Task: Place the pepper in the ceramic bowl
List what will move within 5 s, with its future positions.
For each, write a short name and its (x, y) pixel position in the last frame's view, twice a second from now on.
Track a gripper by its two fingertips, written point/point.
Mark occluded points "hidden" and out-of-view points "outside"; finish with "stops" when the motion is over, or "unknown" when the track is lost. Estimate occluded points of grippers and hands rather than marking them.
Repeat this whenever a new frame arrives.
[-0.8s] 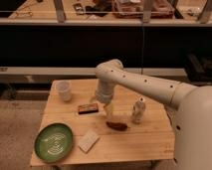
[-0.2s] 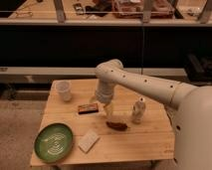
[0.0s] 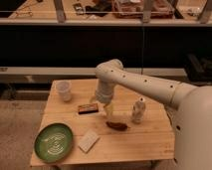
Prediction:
dark red pepper: (117, 126) (117, 126) (117, 126) (117, 126) (117, 126) (117, 126) (116, 127) (115, 127) (114, 128) (100, 120) (75, 121)
robot's right gripper: (108, 117)/(91, 103) (108, 117)/(91, 103) (108, 117)/(91, 103) (109, 117)/(93, 102) (117, 121)/(103, 104) (120, 133)/(108, 114) (123, 135)/(112, 116) (123, 135)/(113, 116) (118, 127)/(116, 123) (106, 117)/(105, 116) (78, 117)/(77, 116)

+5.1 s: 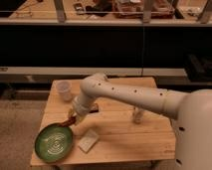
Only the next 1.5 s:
dark red pepper: (69, 122) (61, 129) (53, 136) (48, 140)
robot's right gripper: (74, 118)/(73, 117) (58, 135)/(51, 131) (63, 138)/(43, 129) (61, 140)/(38, 130)

